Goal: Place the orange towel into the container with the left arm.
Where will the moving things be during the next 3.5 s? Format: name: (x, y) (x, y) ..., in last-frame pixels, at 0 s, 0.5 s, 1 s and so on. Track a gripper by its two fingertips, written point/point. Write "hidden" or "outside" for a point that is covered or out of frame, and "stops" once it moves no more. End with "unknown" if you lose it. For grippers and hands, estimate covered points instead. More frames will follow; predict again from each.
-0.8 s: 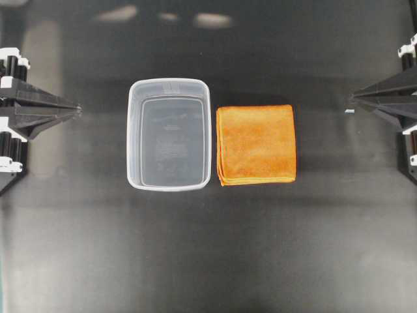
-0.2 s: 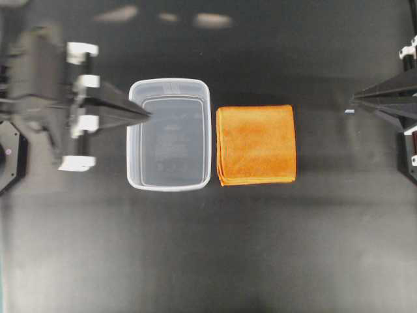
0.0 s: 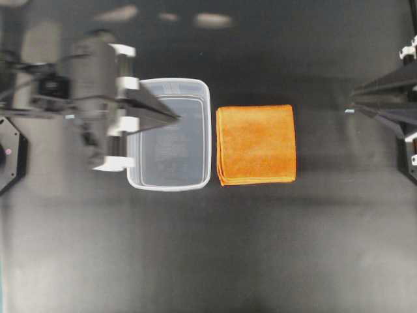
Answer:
orange towel: (256, 145) (256, 145) (256, 145) (255, 145) (236, 134) (196, 125) (167, 127) (167, 136)
robot's left gripper: (177, 115)/(177, 120) (242, 110)/(243, 151) (265, 129)/(266, 170) (259, 147)/(259, 155) (274, 123)/(275, 130) (189, 110)/(189, 117) (162, 121)/(162, 127) (165, 118)/(164, 133)
robot's right gripper: (359, 113)/(356, 87) (383, 113)/(378, 54) (393, 111)/(387, 51) stops

